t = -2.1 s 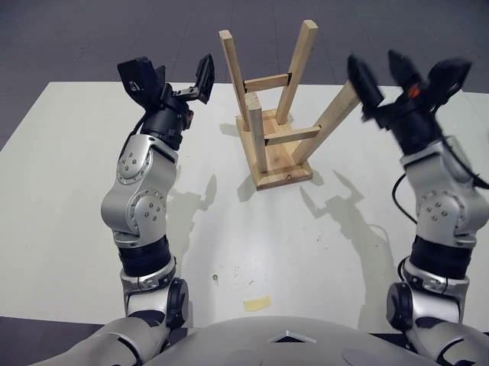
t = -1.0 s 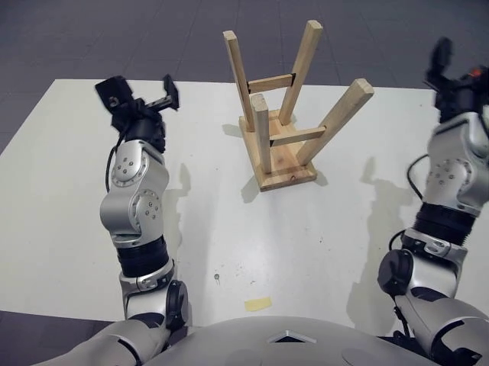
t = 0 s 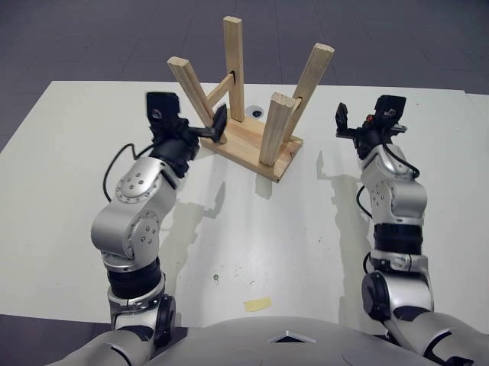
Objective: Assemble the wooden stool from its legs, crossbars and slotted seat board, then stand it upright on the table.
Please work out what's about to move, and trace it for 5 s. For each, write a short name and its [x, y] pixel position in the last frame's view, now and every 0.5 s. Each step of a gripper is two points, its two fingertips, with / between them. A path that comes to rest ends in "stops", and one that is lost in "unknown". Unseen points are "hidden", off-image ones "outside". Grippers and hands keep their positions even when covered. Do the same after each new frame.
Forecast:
wooden stool: [251, 105] [251, 105] [238, 112] [232, 114] [197, 145] [189, 153] [189, 153] [182, 151] [189, 145] [221, 138] [248, 136]
left gripper: [225, 105]/[176, 105] [203, 69]/[155, 75] [169, 84]/[119, 88] [183, 118]/[136, 122] [223, 118]/[175, 119] [186, 120]/[133, 111] [130, 124]/[70, 104] [106, 153]/[50, 142] [129, 183]/[83, 179] [175, 182]/[136, 168] [197, 178]/[159, 162]
right gripper: [342, 103]/[384, 106] [318, 93]/[356, 89] [292, 116]/[319, 94] [339, 106]/[376, 102] [282, 121]/[309, 97] [272, 140]/[296, 113] [282, 157]/[306, 134] [276, 160]/[304, 143] [267, 160]/[297, 146] [276, 167]/[301, 150] [297, 172]/[319, 151]

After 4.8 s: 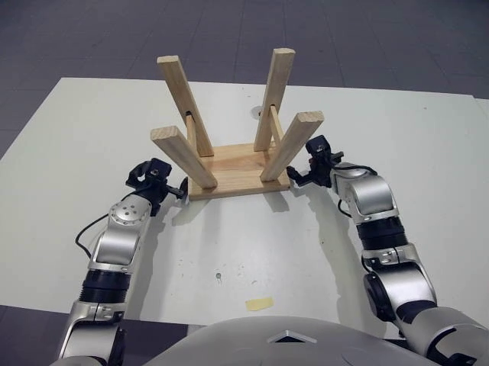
wooden stool: [236, 136] [262, 137] [266, 137] [260, 137] [263, 138] [259, 146] [282, 145] [281, 147] [271, 146] [272, 148] [276, 153]
left gripper: [188, 177]/[151, 162] [206, 178]/[173, 165] [203, 176]/[190, 170] [182, 173]/[179, 171] [209, 188]/[206, 185] [205, 191]/[202, 188] [208, 182]/[205, 180] [201, 159]/[199, 155] [200, 160]/[198, 156] [204, 177]/[197, 168] [207, 190]/[192, 172]
right gripper: [287, 168]/[310, 149] [307, 176]/[327, 156] [315, 176]/[323, 166] [325, 173]/[328, 170] [314, 187]/[315, 183] [308, 206]/[309, 202] [319, 211]/[320, 207] [327, 205]/[328, 201] [334, 183]/[335, 178] [339, 183]/[341, 170] [344, 203]/[346, 176]

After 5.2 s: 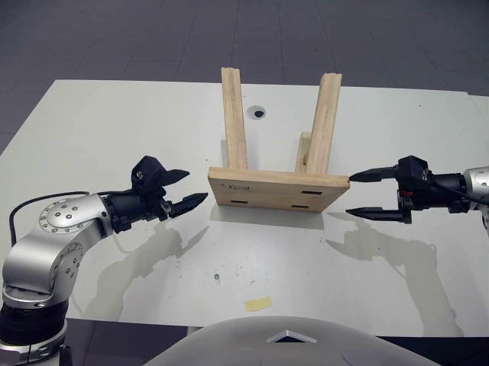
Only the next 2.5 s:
wooden stool: [278, 156] [278, 156] [279, 157] [276, 153] [243, 85] [239, 72]
left gripper: [208, 194]/[189, 173] [231, 190]/[208, 165] [231, 188]/[223, 173] [211, 153]/[202, 138] [174, 47]/[173, 58] [180, 61]/[175, 59]
right gripper: [345, 211]/[348, 178] [330, 208]/[338, 175] [328, 198]/[335, 181] [338, 176]/[348, 160] [307, 40]/[309, 51] [296, 31]/[298, 42]

